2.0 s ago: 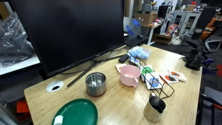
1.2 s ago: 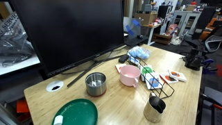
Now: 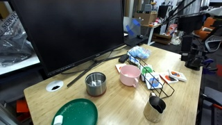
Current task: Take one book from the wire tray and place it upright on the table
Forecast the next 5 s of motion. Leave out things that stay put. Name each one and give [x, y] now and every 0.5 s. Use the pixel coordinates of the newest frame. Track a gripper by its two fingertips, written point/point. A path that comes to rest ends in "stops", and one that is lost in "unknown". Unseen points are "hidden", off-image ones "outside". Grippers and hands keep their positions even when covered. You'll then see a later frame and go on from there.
gripper: [184, 53]/[184, 60] [184, 52]/[184, 59] [182, 52]/[181, 58] [173, 50]/[175, 55] [162, 52]/[162, 55] [157, 53]/[153, 54] [157, 53]/[153, 54] [153, 52]/[150, 53] [151, 55]/[148, 54] [149, 58]/[145, 57] [149, 57]/[145, 57]

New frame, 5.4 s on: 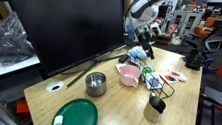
gripper: [153, 60]/[150, 57] [153, 59]/[152, 55] [152, 59]/[151, 56] [147, 63]/[147, 60] [144, 63]/[146, 61] [144, 67]/[146, 65] [145, 68]/[147, 66] [144, 68]/[146, 66] [144, 68]/[145, 67] stops

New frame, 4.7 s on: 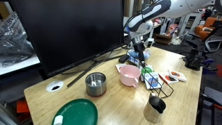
white book with green circle: [146, 71] [146, 70] [147, 69] [147, 65] [147, 62] [144, 63] [143, 63] [143, 63] [141, 63] stops
black wire tray: [148, 74] [148, 74] [148, 73] [147, 73] [147, 73] [145, 72] [144, 72] [143, 72] [142, 72] stops
white book with blue circle: [153, 81] [153, 80] [152, 80] [152, 80] [151, 80] [147, 79] [146, 79] [145, 78] [143, 78] stops
pink cup: [130, 76] [130, 76] [130, 76] [130, 76] [130, 76] [130, 76] [129, 76] [129, 76] [127, 76] stops
gripper: [144, 68]/[144, 67] [144, 68]/[144, 67] [145, 66]/[145, 66] [145, 60]/[145, 60] [145, 58]/[145, 57] [143, 58]/[143, 58] [142, 57]/[142, 58] [143, 57]/[143, 57] [141, 57]/[141, 57] stops

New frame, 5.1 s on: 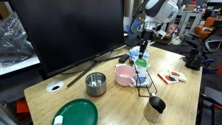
white book with green circle: [141, 64] [141, 64] [141, 63] [145, 57] [153, 58] [155, 66] [155, 66] [154, 65] [156, 65] [158, 67] [159, 70]
gripper: [141, 58]/[140, 58] [141, 58]/[140, 58] [141, 57]/[141, 57] [144, 48]/[143, 48] [152, 51]/[152, 51] [155, 59]/[154, 60] [156, 60]/[155, 60] [154, 57]/[154, 57] [157, 58]/[157, 58] [160, 60]/[159, 60] [161, 63]/[160, 64]

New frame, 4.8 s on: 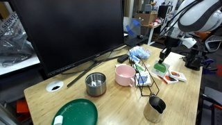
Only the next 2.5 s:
white book with green circle: [160, 69] [159, 71] [158, 71] stops
gripper: [161, 62]/[160, 63] [159, 64]/[158, 64] [158, 65]/[157, 66] [157, 65]/[156, 66] [158, 63]/[154, 66] [158, 61]/[153, 65]

